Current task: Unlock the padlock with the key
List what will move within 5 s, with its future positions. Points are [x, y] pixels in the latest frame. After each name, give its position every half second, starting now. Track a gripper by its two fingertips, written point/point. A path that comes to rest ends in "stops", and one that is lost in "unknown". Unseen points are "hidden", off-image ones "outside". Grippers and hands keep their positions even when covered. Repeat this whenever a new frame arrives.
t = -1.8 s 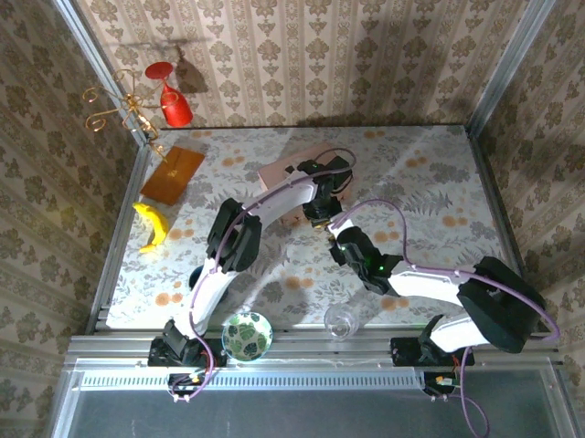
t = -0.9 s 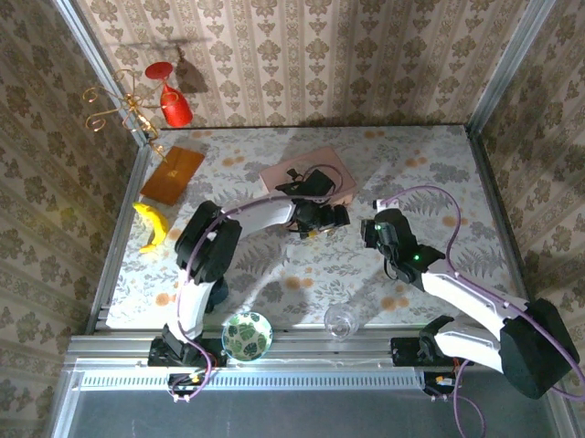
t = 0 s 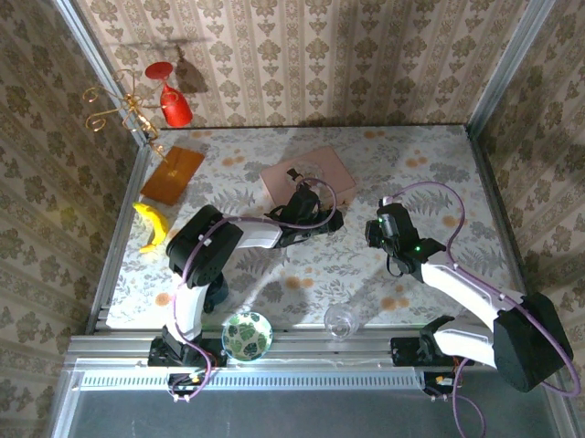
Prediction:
robot's left gripper: [326, 222]/[341, 219] [326, 225]/[337, 223] [326, 224]/[333, 223] [329, 221]/[332, 221] stops
robot's right gripper: [372, 225]/[379, 226] [372, 225]/[379, 225] [372, 226]/[379, 227] [371, 230]/[377, 231] [353, 235]/[359, 234] [340, 238]/[345, 235] [335, 237]/[342, 233] [331, 236]/[336, 233] [329, 236]/[335, 232] [330, 236]/[337, 231] [333, 237]/[341, 233]

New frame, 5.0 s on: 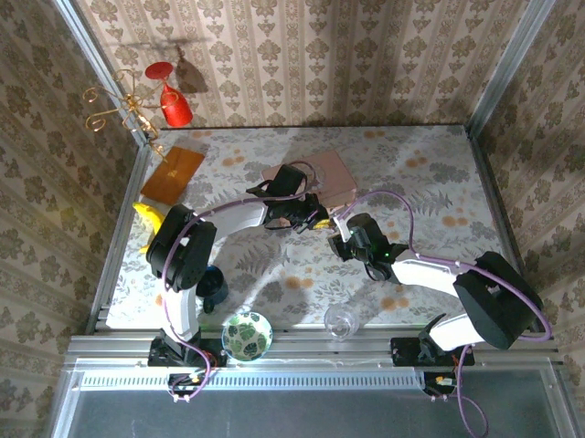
brass padlock: [329, 222] [329, 221] [329, 221] [329, 218] [330, 216] [330, 212] [332, 212] [331, 209] [326, 208] [324, 207] [322, 203]
small silver key: [334, 231] [334, 230] [334, 229] [334, 226] [335, 223] [336, 220] [341, 217] [341, 213] hidden hidden hidden
robot's left gripper: [328, 221]/[329, 220] [328, 221]/[329, 220] [329, 221]/[329, 220] [330, 219]/[331, 219] [331, 215]/[331, 214] [330, 212]/[330, 212] [332, 221]/[337, 215] [321, 227]/[337, 208] [282, 203]/[308, 192] [260, 203]/[289, 195] [265, 195]/[294, 187]
robot's right gripper: [333, 237]/[341, 233] [331, 236]/[338, 232] [334, 232]/[334, 232] [335, 231]/[335, 231] [335, 226]/[335, 226] [335, 223]/[335, 223] [344, 214]/[344, 215] [348, 219]/[348, 222] [323, 211]/[333, 210] [325, 216]/[337, 212] [321, 201]/[333, 196]

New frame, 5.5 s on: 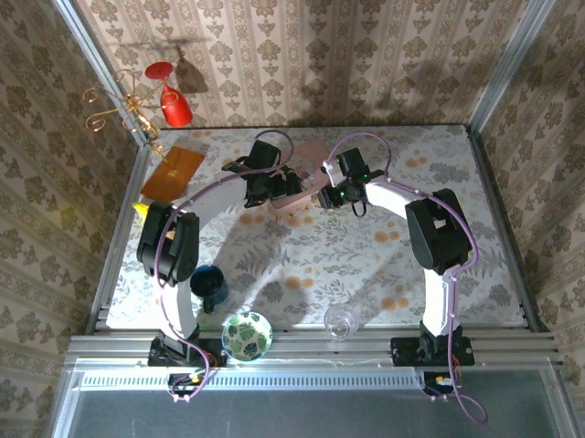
pink tin box: [298, 177] [299, 178] [299, 178] [300, 179] [304, 185] [307, 190] [308, 192] [307, 192] [309, 189] [311, 186] [317, 183]
brass padlock: [319, 199] [320, 200] [320, 200] [321, 201] [317, 215] [314, 230] [314, 233] [315, 234] [313, 229] [311, 225] [320, 219]
small silver key: hidden hidden hidden hidden hidden [314, 245] [316, 245] [317, 245] [312, 241] [306, 237] [314, 230]
robot's right gripper: [323, 199]/[333, 195] [326, 203]/[339, 199] [323, 206]/[335, 202] [328, 205]/[331, 204] [323, 222]/[334, 224] [314, 244]/[324, 245] [319, 230]/[326, 230] [317, 221]/[324, 221] [315, 221]/[317, 222] [318, 217]/[318, 217] [329, 212]/[329, 212]

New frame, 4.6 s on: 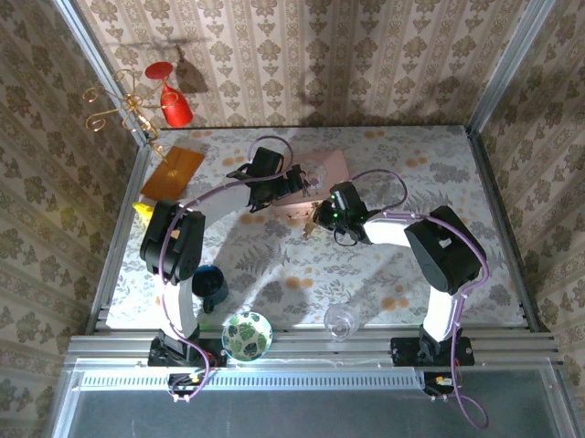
pink tin box: [312, 185] [318, 183] [323, 180] stops
brass padlock: [311, 224] [323, 218] [331, 213] [343, 211] [357, 211] [368, 219] [379, 227] [390, 235] stops
small silver key: [305, 236] [316, 229] [323, 223] [334, 220] [348, 219] [360, 228] [371, 236] [383, 245] stops
robot's left gripper: [270, 196]/[296, 184] [271, 196]/[298, 185] [267, 184]/[297, 181] [270, 184]/[300, 182] [270, 185]/[300, 183] [257, 189]/[287, 186] [226, 196]/[257, 190] [179, 211]/[212, 202] [164, 218]/[198, 214] [177, 206]/[208, 207] [185, 204]/[215, 207]
robot's right gripper: [318, 215]/[318, 215] [331, 211]/[331, 211] [339, 207]/[339, 207] [352, 201]/[352, 201] [365, 205]/[365, 205] [393, 223]/[393, 223] [394, 225]/[401, 227] [399, 212]/[413, 216] [400, 207]/[431, 213] [404, 212]/[438, 215] [398, 209]/[430, 210]

